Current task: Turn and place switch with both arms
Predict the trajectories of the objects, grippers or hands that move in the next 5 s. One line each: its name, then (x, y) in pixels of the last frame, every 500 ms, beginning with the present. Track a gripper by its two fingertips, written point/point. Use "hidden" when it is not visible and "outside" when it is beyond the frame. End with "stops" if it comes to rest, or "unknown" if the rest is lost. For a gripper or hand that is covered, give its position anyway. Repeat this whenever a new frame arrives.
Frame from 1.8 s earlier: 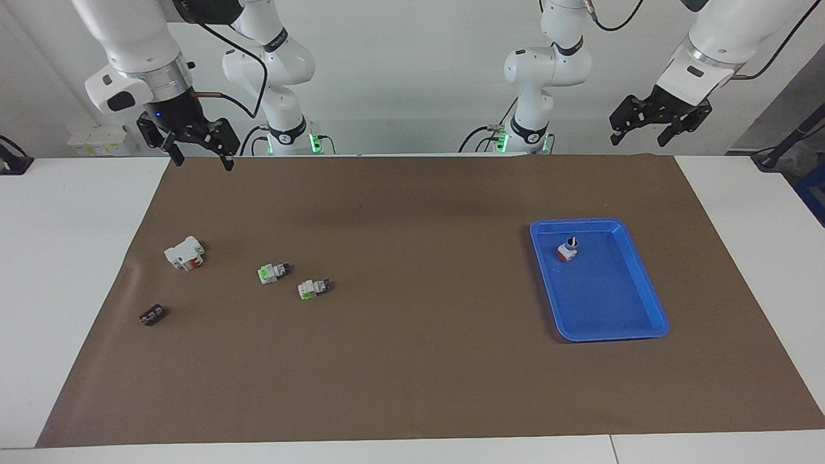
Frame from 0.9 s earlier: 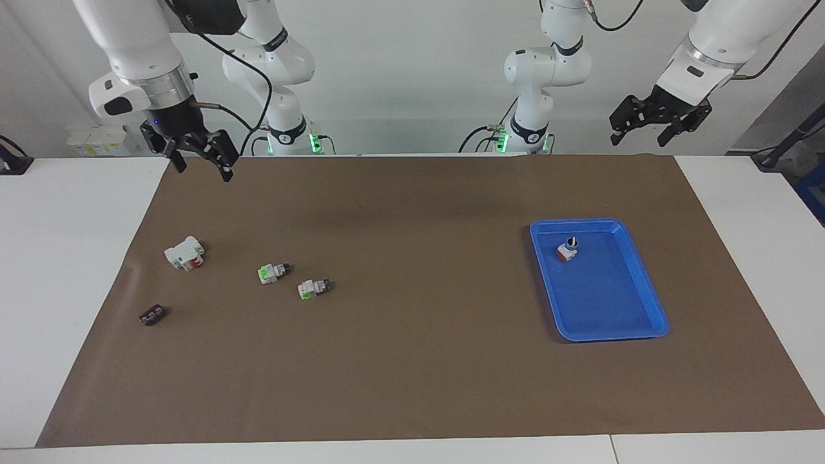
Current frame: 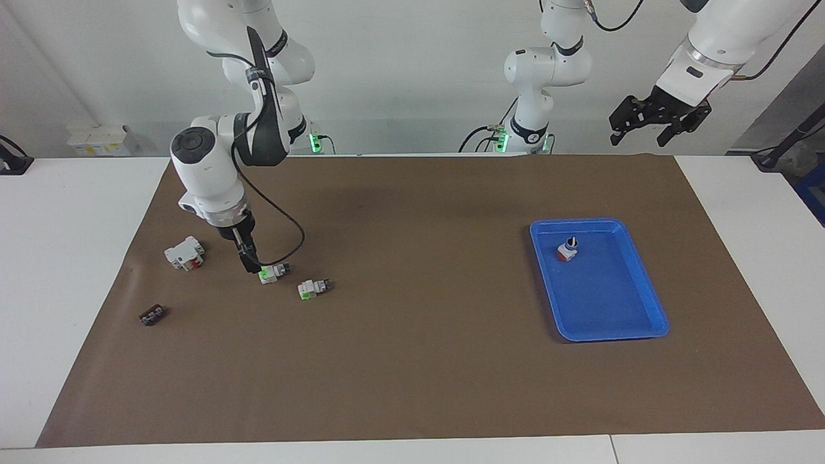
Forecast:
white and green rotary switch with black knob: (272, 272) (273, 272) (274, 271) (281, 262) (315, 232) (382, 186) (435, 168) (447, 169) stops
robot's left gripper: (616, 141)/(660, 141) (613, 141)/(657, 142) (613, 141)/(656, 141) (615, 144)/(655, 144) (609, 146)/(649, 148) (557, 141)/(589, 144) (497, 145)/(515, 141) (476, 150)/(483, 143) (466, 155)/(471, 149) (463, 160)/(466, 156) (461, 163)/(463, 159)
robot's right gripper: (249, 242)/(258, 271) (259, 253)/(266, 280) (266, 260)/(272, 286) (276, 266)/(278, 278) (303, 231)/(304, 245) (378, 185)/(382, 199) (429, 167)/(433, 181) (445, 167)/(448, 180) stops

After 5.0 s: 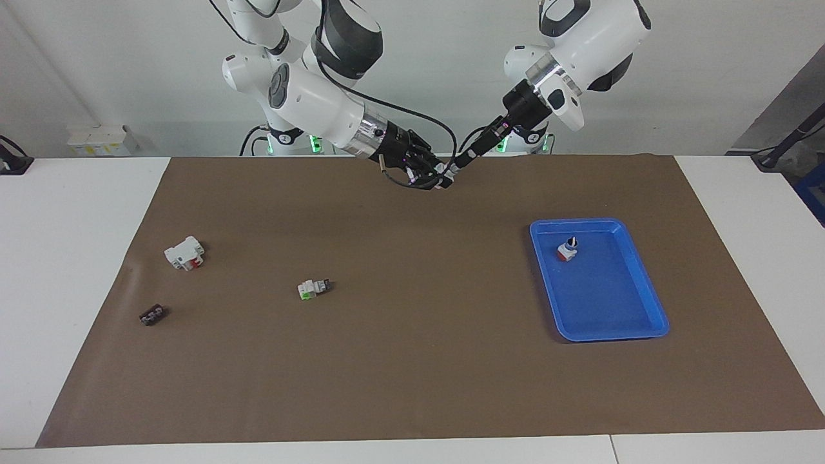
white and green rotary switch with black knob: (447, 173) (447, 174) (447, 174) (447, 174) (447, 174) (447, 174) (449, 173) (451, 171) (451, 169) (465, 175) (496, 190)
robot's left gripper: (461, 163)/(463, 159) (458, 161)/(461, 157) (459, 161)/(461, 158) (459, 163)/(462, 161) (460, 163)/(461, 162) (460, 162)/(462, 163) (460, 162)/(463, 164) (462, 159)/(465, 163) (464, 157)/(467, 161) (465, 157)/(467, 161) (506, 175)/(509, 179)
robot's right gripper: (446, 170)/(449, 183) (446, 171)/(449, 184) (448, 171)/(451, 184) (447, 171)/(451, 184) (448, 171)/(451, 184) (448, 171)/(451, 184) (448, 171)/(452, 184) (450, 168)/(454, 182) (451, 166)/(455, 179) (451, 166)/(455, 179) (426, 163)/(440, 184)

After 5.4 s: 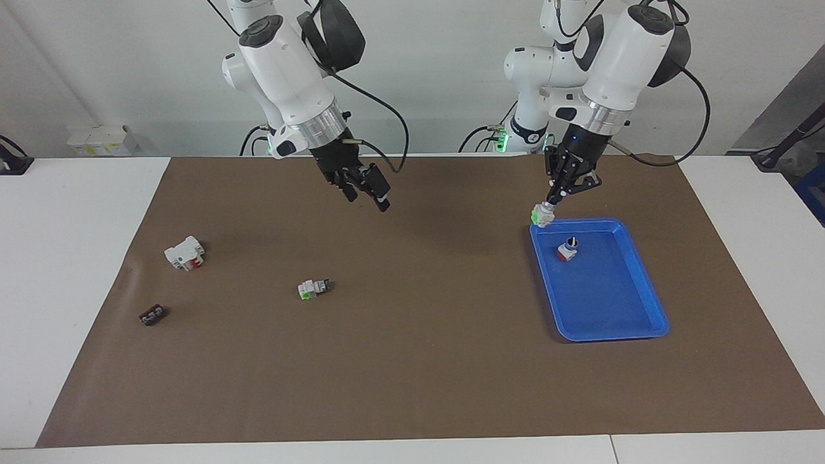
white and green rotary switch with black knob: (544, 213) (576, 249) (583, 266) (579, 269) stops
robot's left gripper: (552, 197)/(555, 200) (595, 248)/(597, 251) (603, 266)/(605, 269) (586, 258)/(586, 262) (590, 244)/(595, 260) (579, 220)/(604, 247) (572, 219)/(610, 232) (586, 198)/(629, 207) (597, 175)/(644, 183) (607, 168)/(653, 173) (605, 162)/(651, 165)
robot's right gripper: (357, 199)/(386, 208) (245, 196)/(285, 202) (190, 156)/(235, 164) (193, 157)/(239, 163) (195, 156)/(241, 162) (195, 156)/(240, 163) (185, 157)/(231, 163) stops

